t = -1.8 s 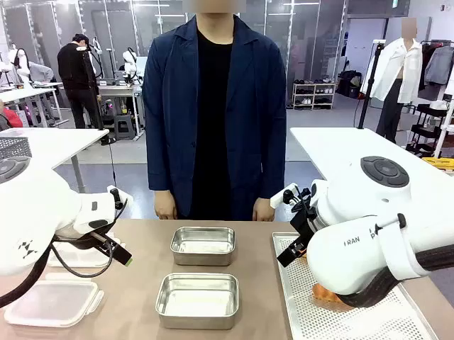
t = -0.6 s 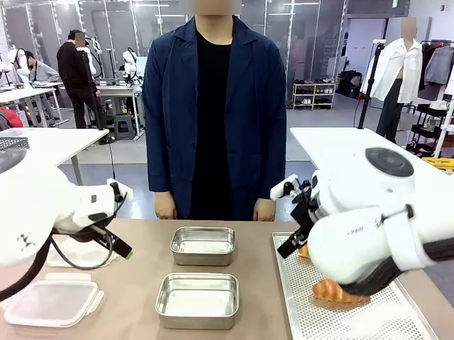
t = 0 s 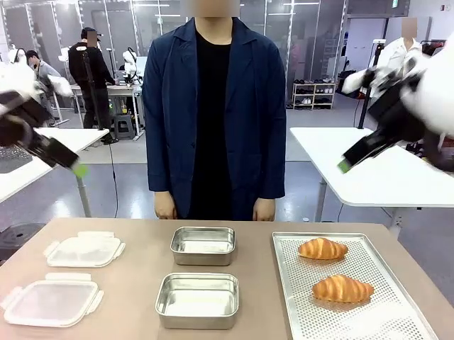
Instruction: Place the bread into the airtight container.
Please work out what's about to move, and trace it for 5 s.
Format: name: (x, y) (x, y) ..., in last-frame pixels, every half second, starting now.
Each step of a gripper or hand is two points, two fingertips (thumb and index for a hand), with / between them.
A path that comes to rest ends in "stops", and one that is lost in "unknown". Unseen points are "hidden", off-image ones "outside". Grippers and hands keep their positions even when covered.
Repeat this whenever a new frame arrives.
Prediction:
robot's left gripper: (84, 177)/(61, 166) outside outside outside stops
robot's right gripper: (375, 154)/(346, 167) outside outside outside outside (379, 197)/(394, 228) (369, 234)/(382, 265) (371, 228)/(384, 260) (352, 244)/(365, 274) (342, 262)/(352, 290) (343, 270)/(352, 297)

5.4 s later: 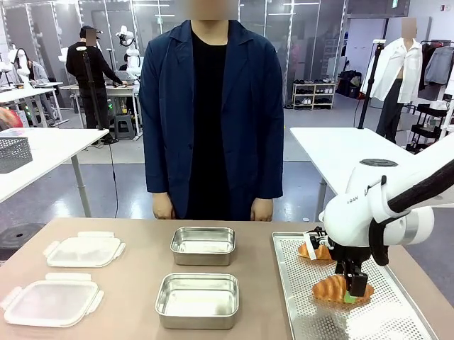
large croissant: (343, 289) (340, 283) (325, 269) (285, 262) (240, 274) (203, 285) (203, 292) (204, 299) stops
hand on the left: (174, 218)/(170, 222) (174, 218)/(170, 222) (174, 218)/(170, 222) (174, 218)/(170, 222) (174, 218)/(170, 222) (174, 218)/(170, 222) (175, 218)/(171, 222) (176, 218)/(172, 222) (178, 218)/(174, 222) (180, 218)/(175, 222) (187, 215)/(183, 220)
hand on the right: (252, 220)/(256, 224) (252, 220)/(256, 224) (252, 220)/(256, 224) (252, 220)/(256, 224) (252, 220)/(257, 224) (253, 220)/(257, 224) (254, 220)/(259, 224) (256, 220)/(260, 224) (257, 220)/(262, 224) (259, 220)/(263, 224) (266, 220)/(270, 225)
robot's right gripper: (340, 278)/(348, 300) (339, 283)/(343, 296) (333, 264)/(336, 275) (274, 256)/(273, 268) (218, 268)/(215, 280) (207, 283)/(203, 294) (207, 280)/(200, 299) (209, 272)/(200, 299) (209, 273)/(200, 299) (209, 272)/(200, 299) (217, 260)/(207, 285)

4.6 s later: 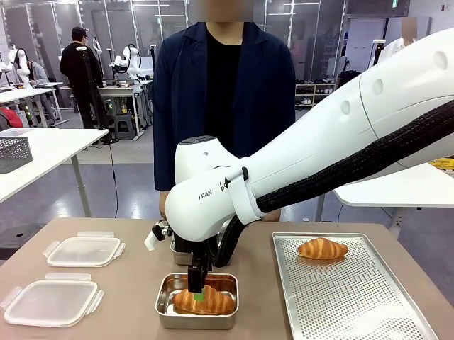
large clear plastic lid: (52, 302) (52, 302) (52, 302) (52, 302) (52, 302) (110, 248) (182, 282) (197, 294) stops
hand on the left: (180, 217)/(176, 222) (189, 215)/(184, 220) (192, 213)/(189, 219) (146, 215)/(141, 222) (33, 257)/(20, 266) (76, 248)/(60, 249) (144, 279)/(129, 287) (182, 274)/(156, 302) (178, 275)/(147, 306) (164, 281)/(132, 309) (138, 260)/(116, 285)
hand on the right: (260, 220)/(264, 224) (267, 220)/(271, 226) (268, 221)/(273, 227) (221, 211)/(221, 221) (124, 250)/(121, 271) (163, 222)/(161, 246) (224, 275)/(236, 284) (221, 277)/(241, 297) (225, 272)/(250, 300) (235, 269)/(265, 302) (266, 238)/(292, 271)
robot's right gripper: (209, 272)/(199, 299) (224, 252)/(213, 276) (300, 222)/(285, 237) (426, 184)/(404, 195) outside outside (415, 195)/(390, 203) (341, 209)/(326, 219) (409, 183)/(392, 189) outside outside

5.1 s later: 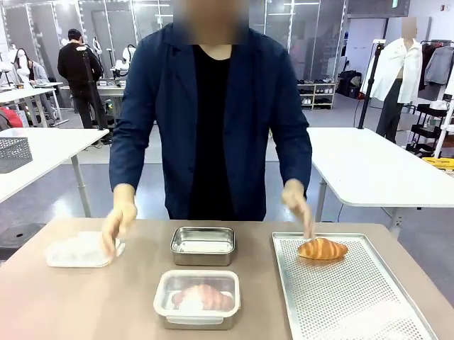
hand on the left: (122, 236)/(111, 259) (151, 220)/(145, 228) (174, 217)/(169, 222) (207, 211)/(204, 217) (193, 210)/(190, 217) (166, 212)/(163, 219) (163, 214)/(159, 219) (181, 216)/(176, 221) (187, 217)/(183, 222) (182, 217)/(178, 222) (178, 217)/(174, 222)
hand on the right: (290, 208)/(308, 237) (262, 188)/(265, 203) (280, 203)/(281, 212) (305, 211)/(307, 218) (282, 215)/(285, 220) (247, 218)/(251, 223) (244, 219)/(248, 223) (258, 219)/(263, 224) (264, 219)/(268, 224) (261, 220)/(265, 225) (256, 220)/(260, 225)
robot's right gripper: outside outside outside (413, 158)/(432, 187) (379, 174)/(406, 202) (376, 177)/(403, 205) (333, 204)/(353, 226) (321, 218)/(335, 238) (316, 236)/(327, 255) (319, 239)/(327, 257) (320, 243)/(324, 251)

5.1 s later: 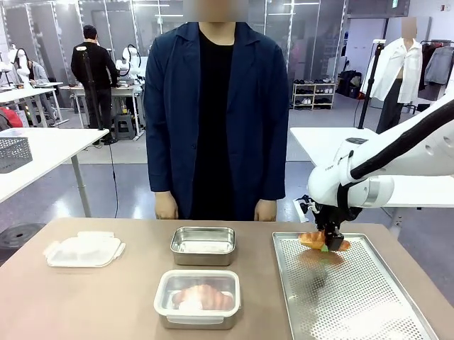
small croissant: (324, 241) (324, 228) (273, 223) (221, 218) (202, 217) (201, 222) (201, 230) (206, 245) stops
hand on the left: (177, 217)/(173, 222) (176, 217)/(172, 222) (177, 217)/(172, 222) (177, 217)/(173, 222) (178, 217)/(173, 222) (178, 217)/(174, 222) (178, 217)/(174, 222) (178, 217)/(173, 222) (176, 217)/(172, 222) (170, 217)/(166, 222) (160, 217)/(155, 222)
hand on the right: (255, 220)/(260, 225) (253, 220)/(258, 225) (254, 220)/(258, 225) (255, 220)/(259, 225) (255, 220)/(259, 225) (255, 220)/(259, 225) (255, 220)/(259, 225) (254, 220)/(259, 225) (253, 220)/(257, 225) (248, 219)/(252, 224) (237, 218)/(241, 224)
robot's right gripper: (321, 244)/(324, 250) (321, 235)/(322, 238) (276, 210)/(276, 211) (219, 233)/(219, 233) (195, 229)/(196, 230) (200, 226)/(202, 236) (201, 225)/(203, 237) (201, 221)/(205, 236) (202, 220)/(205, 235) (202, 220)/(205, 235) (207, 216)/(210, 230)

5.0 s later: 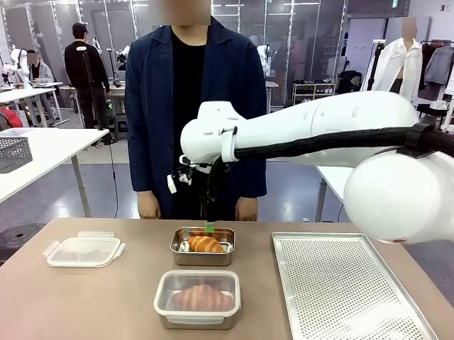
small clear plastic lid: (84, 251) (94, 242) (104, 233) (149, 236) (194, 239) (203, 239) stops
hand on the left: (160, 217)/(155, 222) (117, 221)/(111, 226) (75, 225)/(67, 229) (119, 230)/(110, 235) (162, 235)/(153, 241) (186, 224)/(173, 243) (192, 225)/(180, 247) (189, 236)/(183, 254) (187, 246)/(187, 261) (176, 231)/(167, 245) (169, 215)/(164, 220)
hand on the right: (237, 218)/(241, 224) (187, 221)/(187, 231) (138, 225)/(133, 237) (181, 233)/(184, 243) (224, 241)/(235, 249) (233, 241)/(242, 250) (229, 243)/(234, 252) (222, 246)/(223, 254) (216, 250)/(211, 257) (245, 225)/(249, 242) (261, 193)/(262, 199)
robot's right gripper: (207, 216)/(210, 230) (260, 163)/(262, 176) (346, 117)/(334, 130) outside/(424, 101) outside/(444, 110) outside/(441, 107) stops

